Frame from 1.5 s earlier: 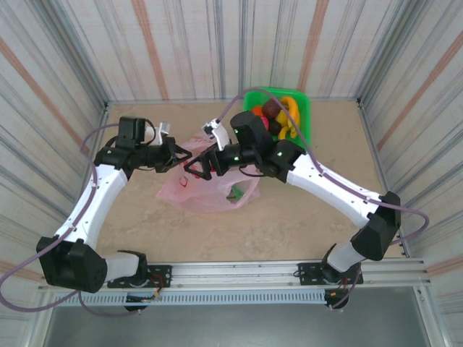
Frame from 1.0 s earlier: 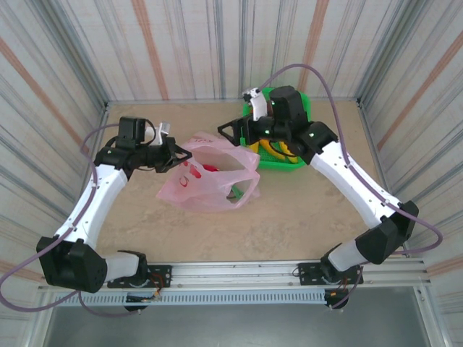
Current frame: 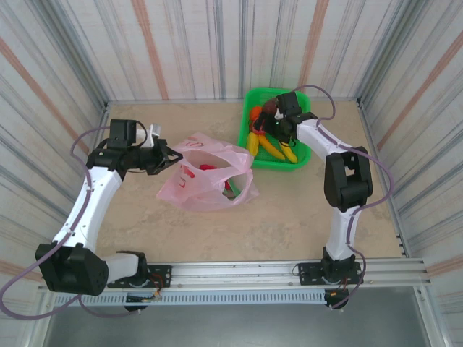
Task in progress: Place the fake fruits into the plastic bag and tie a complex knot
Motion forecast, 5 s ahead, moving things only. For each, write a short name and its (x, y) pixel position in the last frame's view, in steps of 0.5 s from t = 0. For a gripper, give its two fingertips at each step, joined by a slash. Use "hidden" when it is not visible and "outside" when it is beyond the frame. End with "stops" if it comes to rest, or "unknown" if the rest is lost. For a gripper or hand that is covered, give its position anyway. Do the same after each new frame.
red fake apple: (259, 126) (259, 126) (258, 126) (260, 125) (264, 122) (268, 120) (264, 121) (246, 128) (228, 135) (221, 141) (215, 147)
robot's right gripper: (254, 125)/(274, 134) (251, 123)/(269, 132) (254, 123)/(265, 129) (254, 123)/(266, 128) (258, 125)/(270, 130) (263, 118)/(276, 122) (263, 115)/(277, 117) (252, 123)/(267, 122) (225, 138)/(239, 132) (202, 159)/(215, 152) (195, 165)/(208, 159)

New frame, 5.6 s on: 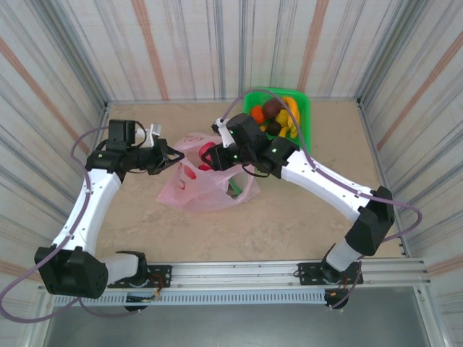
red fake apple: (209, 153) (207, 161) (205, 168) (204, 173) stops
robot's right gripper: (204, 159)/(217, 153) (203, 171)/(216, 164) (195, 186)/(207, 179) (192, 186)/(207, 178) (191, 186)/(207, 177) (192, 185)/(209, 175) (196, 175)/(217, 166) (191, 184)/(209, 174) (181, 193)/(198, 181) (199, 164)/(219, 153) (238, 129)/(261, 126)

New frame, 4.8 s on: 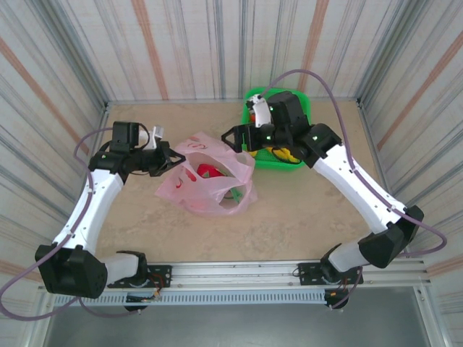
small dark brown fruit: hidden hidden (274, 128) (273, 128) (273, 128) (272, 128) (272, 128) (272, 129) (271, 130) (254, 137) (220, 156)
robot's right gripper: (223, 139)/(246, 133) (248, 129)/(269, 130) (262, 124)/(280, 125) (265, 128)/(280, 129) (266, 126)/(281, 127) (267, 127)/(280, 128) (268, 127)/(279, 127) (264, 125)/(276, 125) (264, 129)/(277, 128) (251, 136)/(265, 132) (216, 161)/(228, 153)

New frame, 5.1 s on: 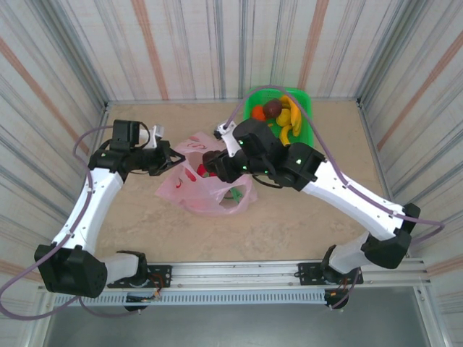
small dark brown fruit: (212, 160) (204, 168) (213, 166) (205, 175) (224, 203) (224, 203) (226, 202) stops
robot's right gripper: (208, 165)/(220, 157) (200, 172)/(211, 165) (209, 170)/(221, 164) (199, 177)/(212, 170) (198, 177)/(213, 169) (198, 174)/(213, 165) (199, 168)/(216, 159) (191, 188)/(206, 177) (201, 167)/(219, 157) (241, 122)/(265, 120) (261, 107)/(284, 112)

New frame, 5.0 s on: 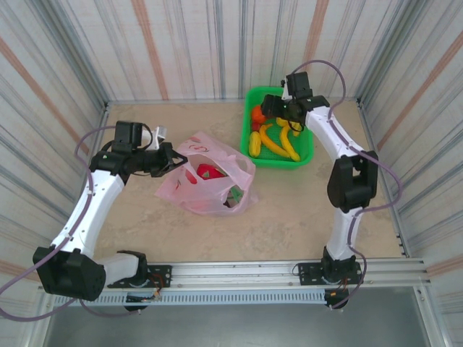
large maroon fruit: (272, 109) (272, 109) (273, 117) (273, 124) (273, 127) (273, 127) (272, 127) (272, 128) (274, 126) (276, 119) (260, 129)
robot's right gripper: (261, 107)/(284, 112) (263, 104)/(284, 111) (262, 104)/(283, 110) (263, 107)/(281, 113) (261, 113)/(282, 117) (263, 121)/(285, 122) (262, 127)/(283, 128) (263, 129)/(280, 129) (265, 128)/(282, 128) (270, 117)/(289, 117) (255, 128)/(275, 126)

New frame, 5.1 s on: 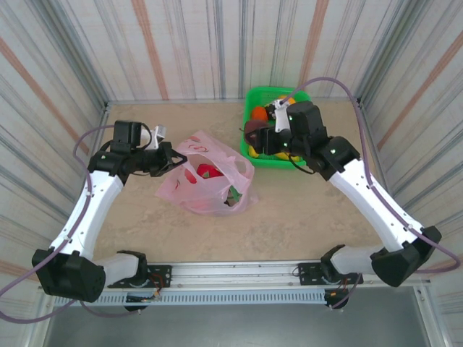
large maroon fruit: (256, 132) (218, 164) (208, 171) (208, 171) (204, 177) (200, 184) (200, 184) (200, 184) (201, 189) (202, 192) (202, 193)
robot's right gripper: (248, 136)/(267, 132) (206, 176)/(222, 166) (199, 181)/(215, 172) (208, 171)/(226, 164) (198, 180)/(215, 173) (185, 188)/(203, 179) (186, 187)/(207, 177) (190, 183)/(212, 172) (200, 176)/(219, 160) (209, 169)/(225, 155) (191, 203)/(204, 190)

